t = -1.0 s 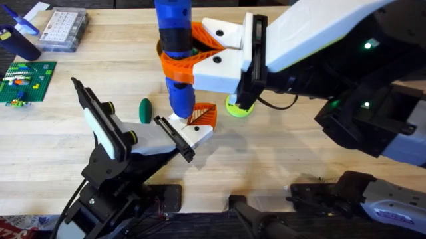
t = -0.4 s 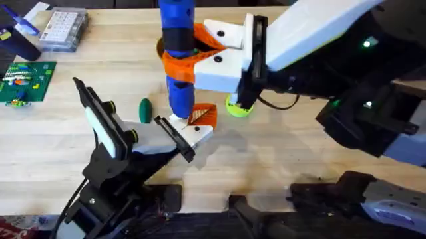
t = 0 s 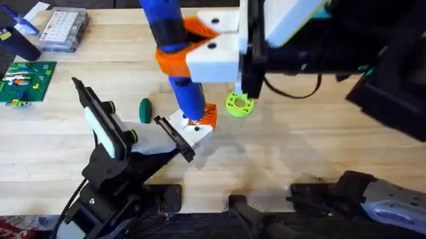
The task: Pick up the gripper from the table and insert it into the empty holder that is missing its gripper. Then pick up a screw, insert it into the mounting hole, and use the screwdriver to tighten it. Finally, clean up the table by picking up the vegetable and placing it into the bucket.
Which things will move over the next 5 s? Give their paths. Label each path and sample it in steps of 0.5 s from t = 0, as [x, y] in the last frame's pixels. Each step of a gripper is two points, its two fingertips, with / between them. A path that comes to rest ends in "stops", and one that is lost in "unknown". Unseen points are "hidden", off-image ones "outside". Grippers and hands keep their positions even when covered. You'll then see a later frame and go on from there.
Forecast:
blue electric screwdriver: [173, 46] [162, 33] [150, 42] [154, 46] [157, 51] [158, 53] [159, 56] [160, 57] [161, 57] [164, 54] [165, 53]
robot's right gripper: [158, 46]/[159, 45] [137, 15]/[137, 14] [130, 31]/[130, 30] [133, 36]/[134, 35] [140, 48]/[140, 47] [140, 48]/[140, 48] [142, 55]/[142, 54] [142, 55]/[142, 54] [144, 56]/[144, 55] [148, 50]/[148, 50] [149, 50]/[149, 49]

